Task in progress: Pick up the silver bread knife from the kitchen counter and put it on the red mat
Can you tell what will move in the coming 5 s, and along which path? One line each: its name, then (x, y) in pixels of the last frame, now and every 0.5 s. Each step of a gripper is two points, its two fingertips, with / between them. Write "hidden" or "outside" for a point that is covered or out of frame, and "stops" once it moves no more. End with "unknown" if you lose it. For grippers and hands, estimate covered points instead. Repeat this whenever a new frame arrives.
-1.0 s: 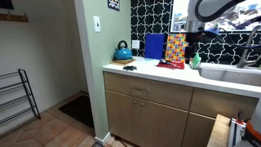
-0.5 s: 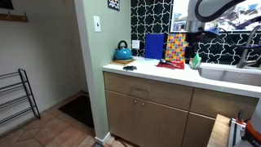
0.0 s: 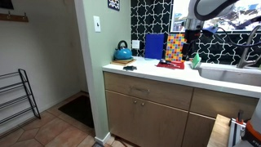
gripper: (189, 55)/(184, 60) (182, 54)/(177, 57) (176, 57)/(170, 59) (173, 61)/(167, 63) (173, 63)/(168, 65) (173, 63)/(168, 65) (172, 64)/(166, 66) (171, 66)/(166, 68) (169, 68)/(166, 69) (167, 68)/(166, 68) (169, 65)/(169, 66)

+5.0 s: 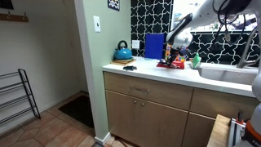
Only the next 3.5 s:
gripper: (169, 65)/(169, 66) (171, 64)/(170, 64) (170, 65)/(169, 65) (169, 66)/(169, 66) (170, 64)/(168, 66) (172, 60)/(170, 62) (181, 54)/(175, 55) (185, 50)/(178, 52)

